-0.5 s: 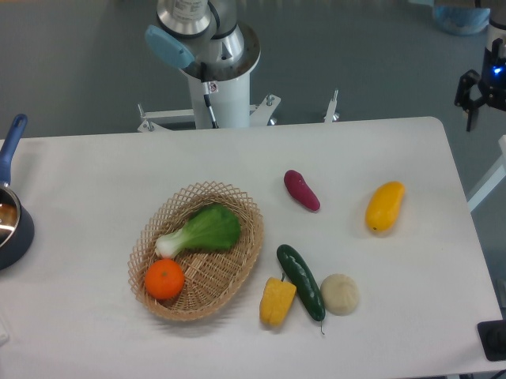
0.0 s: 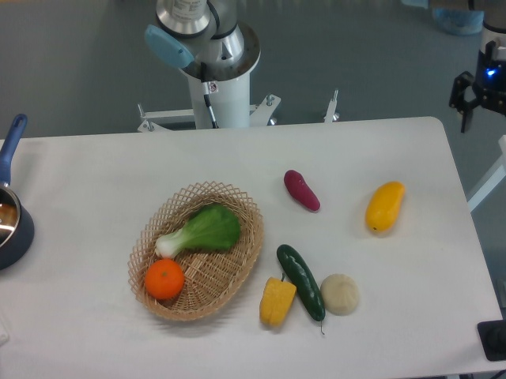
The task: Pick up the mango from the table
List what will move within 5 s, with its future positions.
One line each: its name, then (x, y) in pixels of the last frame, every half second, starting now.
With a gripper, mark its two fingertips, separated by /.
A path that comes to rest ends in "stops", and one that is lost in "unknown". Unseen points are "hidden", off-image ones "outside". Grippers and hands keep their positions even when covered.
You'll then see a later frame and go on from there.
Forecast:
yellow mango: (384, 206) (384, 206) (384, 206) (384, 206) (384, 206) (384, 206) (384, 206) (384, 206) (384, 206) (382, 208) (391, 214)
gripper: outside/(470, 131) (486, 158)/(442, 141) (458, 170)/(416, 153) (427, 192)/(389, 172) (416, 209)/(380, 188) (408, 210)/(374, 188) (402, 210)/(368, 188) (404, 213)/(370, 192) (402, 214)/(369, 192) (392, 212)/(374, 200) (400, 214)/(383, 204)

